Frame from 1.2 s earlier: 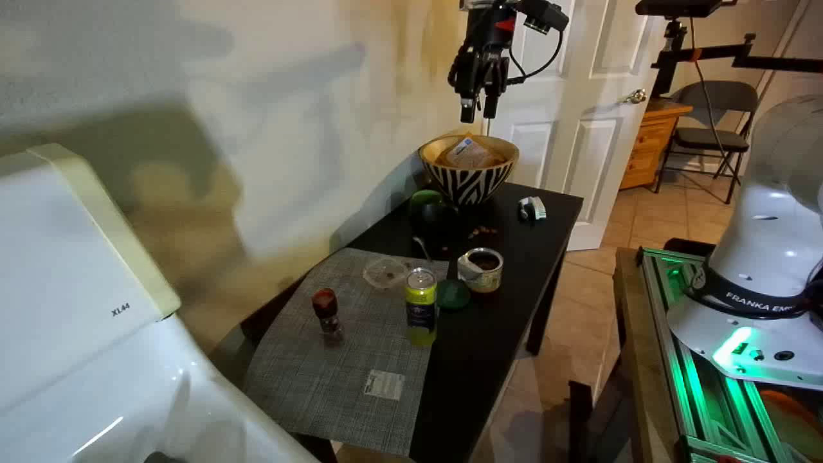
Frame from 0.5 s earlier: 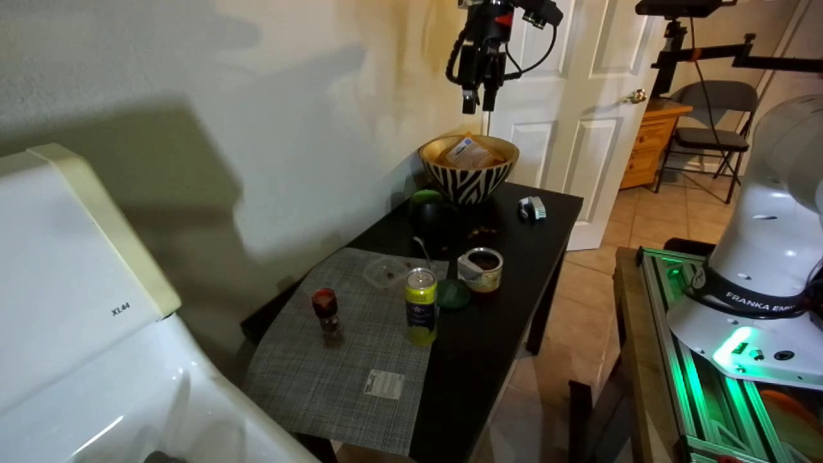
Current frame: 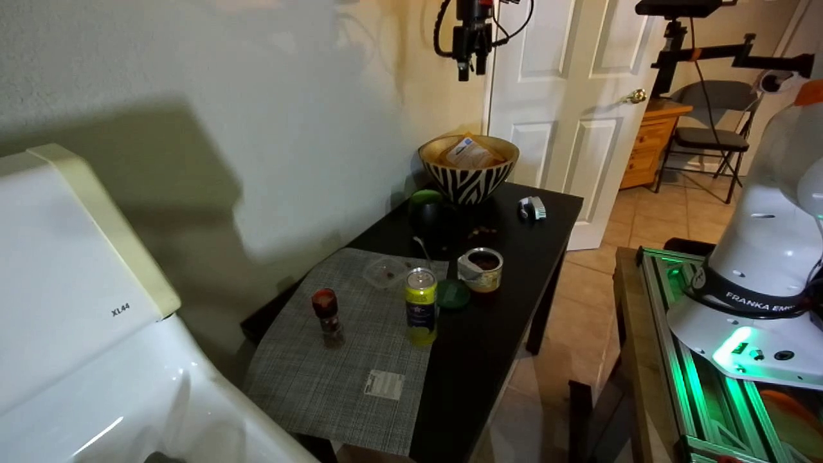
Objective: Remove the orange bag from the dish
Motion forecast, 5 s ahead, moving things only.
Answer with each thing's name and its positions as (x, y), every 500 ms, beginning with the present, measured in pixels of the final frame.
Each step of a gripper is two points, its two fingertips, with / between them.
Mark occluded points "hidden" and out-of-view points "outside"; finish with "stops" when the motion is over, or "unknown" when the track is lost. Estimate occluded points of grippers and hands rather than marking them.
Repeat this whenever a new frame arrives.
gripper: (479, 75)/(464, 81) (467, 65)/(449, 74) (478, 65)/(463, 75) (514, 95)/(501, 103) (514, 113)/(500, 120) (518, 113)/(516, 115) (507, 114)/(508, 115) (489, 110)/(486, 113) (480, 130)/(476, 132) (469, 127)/(466, 129) (468, 126)/(465, 128)

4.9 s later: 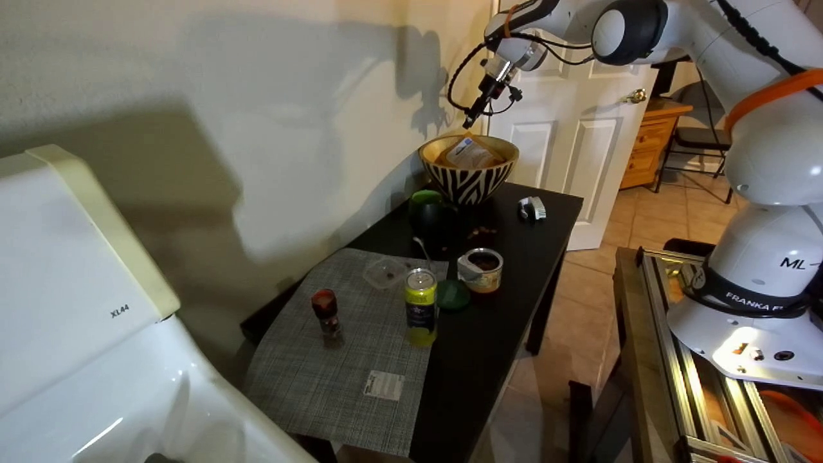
orange snack bag: (473, 159) (473, 159) (473, 159) (471, 158) (473, 149) (493, 118) (498, 109) (490, 117) (447, 145) (399, 176) (401, 203)
gripper: (468, 126)/(465, 128) (468, 128)/(465, 130) (467, 133)/(465, 135) (466, 135)/(466, 135) (469, 118)/(469, 118) (492, 69)/(492, 69) (493, 63)/(493, 63) (495, 70)/(495, 69) (445, 103)/(445, 103) (402, 132)/(402, 132) (396, 160)/(396, 161)

